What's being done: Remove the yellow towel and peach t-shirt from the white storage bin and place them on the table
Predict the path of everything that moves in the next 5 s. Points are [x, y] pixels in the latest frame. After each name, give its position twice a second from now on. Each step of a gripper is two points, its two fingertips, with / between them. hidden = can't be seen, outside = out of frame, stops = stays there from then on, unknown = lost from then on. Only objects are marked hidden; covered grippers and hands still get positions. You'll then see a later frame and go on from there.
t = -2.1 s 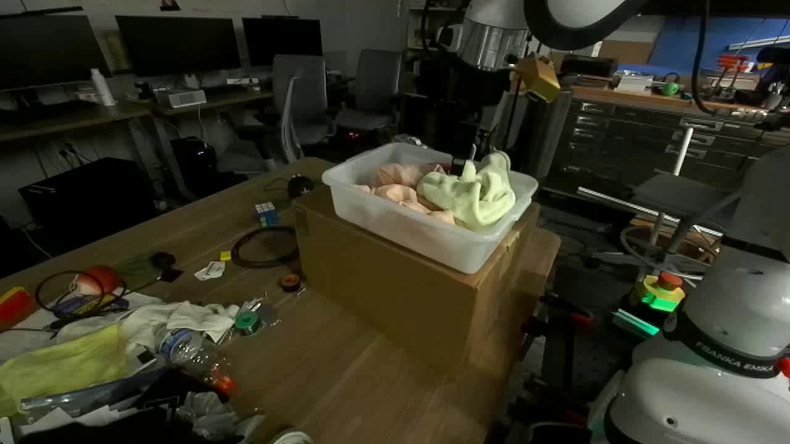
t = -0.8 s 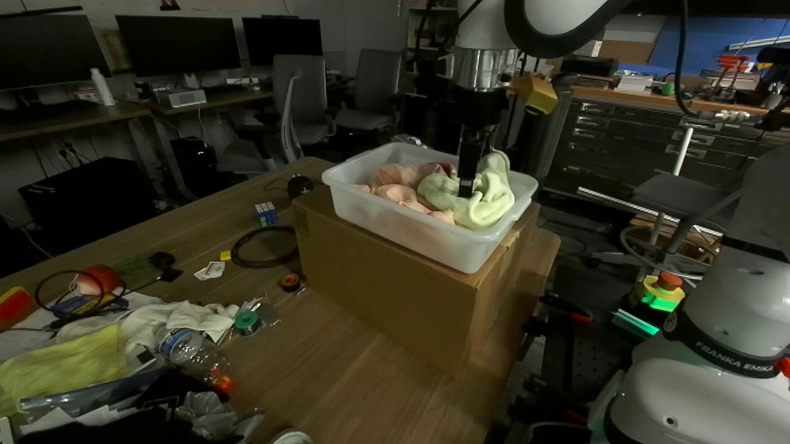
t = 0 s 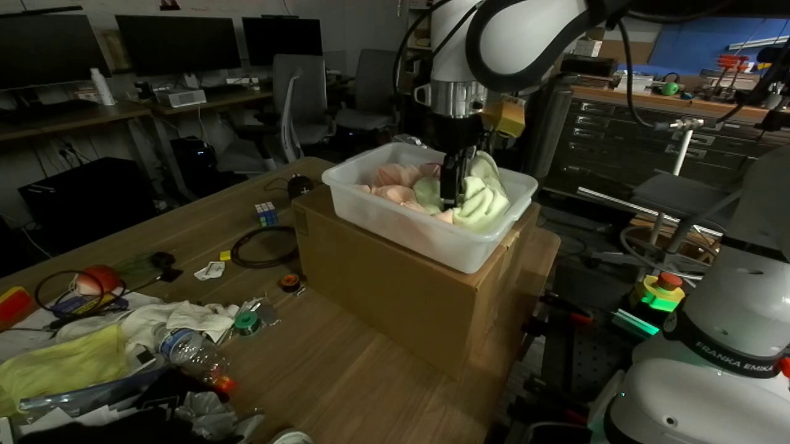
pale yellow towel: [469, 197] [468, 196] [462, 176] [452, 146] [452, 108] [445, 79] [399, 98] [342, 148] [310, 179] [293, 247] [327, 405]
gripper: [455, 194]/[450, 212] [448, 200]/[446, 205] [442, 178]/[441, 180] [441, 131]/[439, 132] [450, 76]/[448, 78] [444, 37]/[442, 39] [391, 64]/[390, 68] [323, 108]/[324, 113] [277, 136]/[279, 142] [273, 139]/[283, 156] [290, 105]/[308, 149]

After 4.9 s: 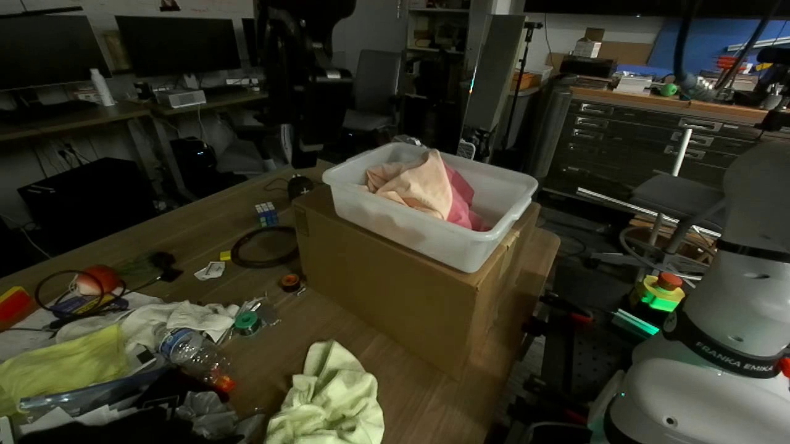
gripper: [280, 120]/[301, 160] [337, 91]/[337, 130] [381, 123]/[371, 151] [410, 139]/[396, 164] [452, 153]/[441, 178] [456, 146]/[446, 174] [446, 150]/[437, 179] [431, 154]/[421, 181] [428, 156]/[419, 183] [426, 171]/[422, 183] [427, 181]/[427, 183]

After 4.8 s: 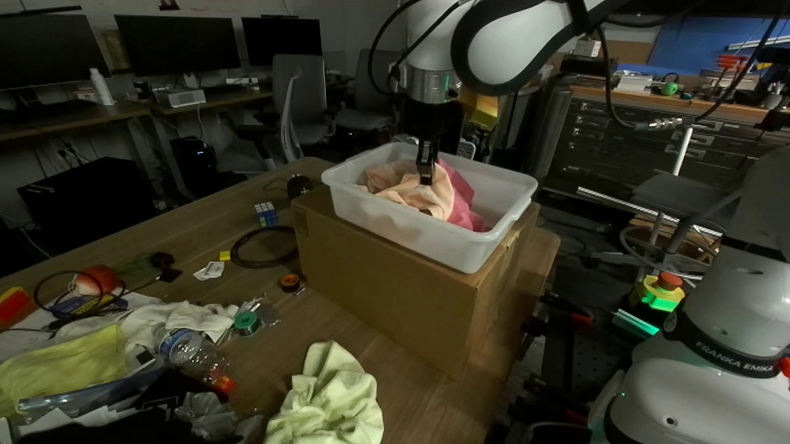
peach t-shirt: [415, 189] [413, 173] [411, 158] [409, 139] [391, 141] [340, 197] [316, 218] [293, 236] [298, 307] [305, 382] [306, 397]
gripper: [426, 180]/[426, 182] [426, 174]/[425, 177] [424, 125]/[424, 127] [425, 74]/[424, 77] [395, 80]/[395, 84] [325, 119]/[327, 124] [282, 126]/[285, 132] [250, 152]/[254, 159] [221, 158]/[225, 165] [212, 139]/[233, 171] [259, 93]/[276, 145]

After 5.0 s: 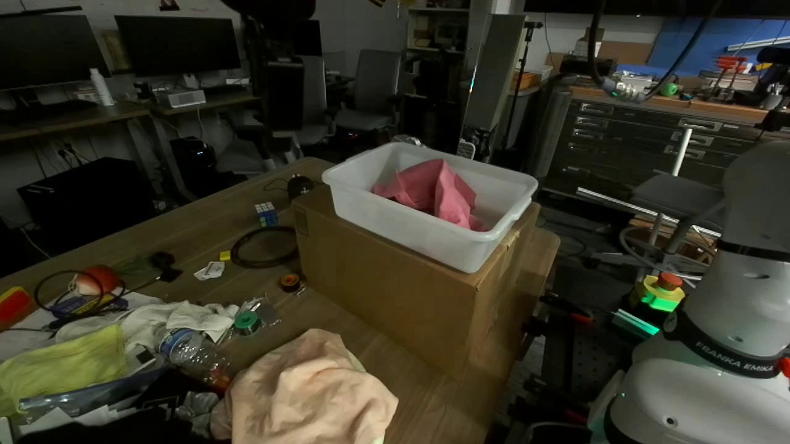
gripper: [259, 93]/[276, 145] [342, 98]/[338, 135] [388, 120]/[376, 150] [413, 141]/[396, 164] [428, 158]/[408, 176] [440, 171]/[417, 187] [448, 180]/[424, 197] [456, 184]/[430, 201] [447, 188]/[422, 206] [444, 191]/[419, 209] [435, 199]/[423, 208]

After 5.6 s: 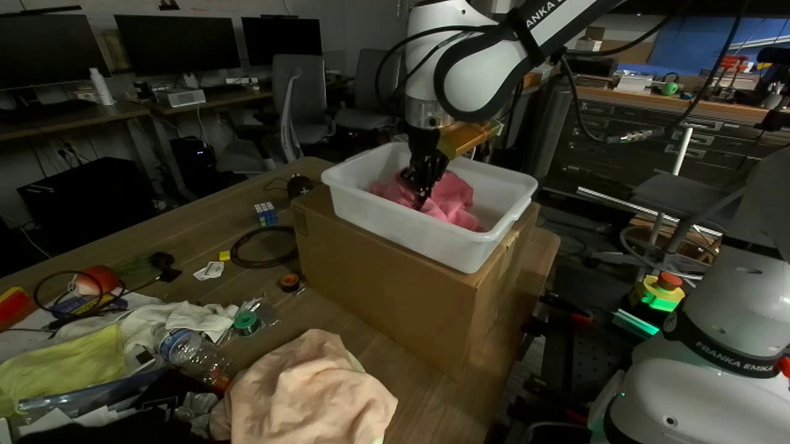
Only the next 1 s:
gripper: [425, 200]/[423, 201] [411, 160]/[409, 162] [410, 122]/[404, 125]

